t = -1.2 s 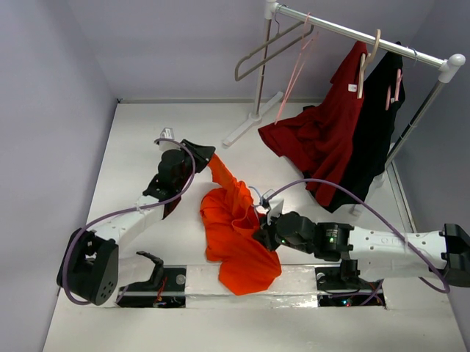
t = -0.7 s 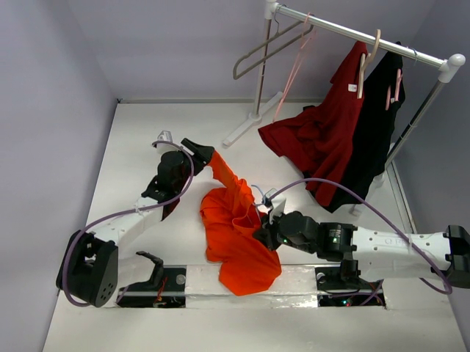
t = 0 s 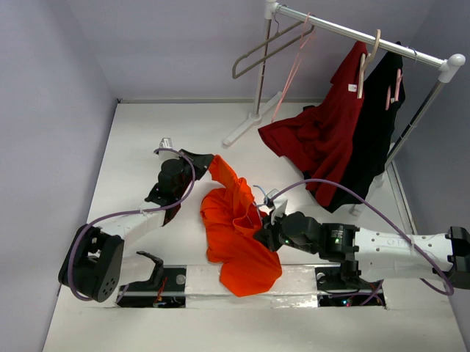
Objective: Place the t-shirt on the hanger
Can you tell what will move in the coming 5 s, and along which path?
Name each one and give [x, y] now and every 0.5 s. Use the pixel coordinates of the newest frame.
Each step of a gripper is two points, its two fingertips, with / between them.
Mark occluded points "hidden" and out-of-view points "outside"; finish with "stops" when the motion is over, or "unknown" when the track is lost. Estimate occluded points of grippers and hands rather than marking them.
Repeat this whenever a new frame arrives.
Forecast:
orange t-shirt: [239, 232] [238, 227] [241, 224] [253, 220] [271, 199] [293, 162] [300, 140] [310, 130] [308, 131] stops
light blue hanger: [254, 210] [258, 210] [263, 206] [275, 192] [297, 163] [317, 121] [326, 90] [339, 73] stops
robot's left gripper: [210, 156]/[211, 155] [170, 142]/[171, 141] [162, 149]/[165, 145] [180, 153]/[190, 148] [188, 155]/[207, 152] [189, 157]/[209, 155] [193, 164]/[213, 164] [197, 165]/[216, 166] stops
robot's right gripper: [253, 235]/[253, 235] [258, 238]/[258, 238] [265, 231]/[265, 231] [276, 224]/[276, 224] [291, 197]/[291, 197] [309, 152]/[309, 152] [312, 121]/[312, 121] [330, 97]/[330, 97] stops

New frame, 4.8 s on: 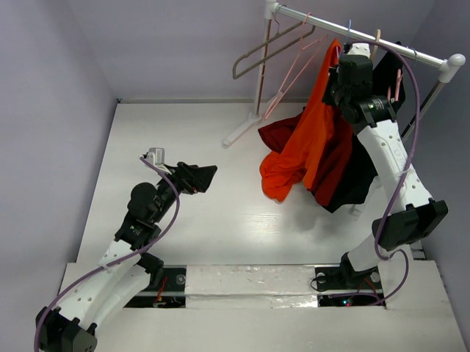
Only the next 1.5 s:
robot's left gripper: [197, 165]/[216, 166] [197, 165]/[216, 166] [195, 164]/[214, 164] [182, 160]/[201, 162]
robot's right gripper: [330, 90]/[330, 90] [319, 93]/[339, 96] [336, 93]/[364, 99] [341, 182]/[360, 163]

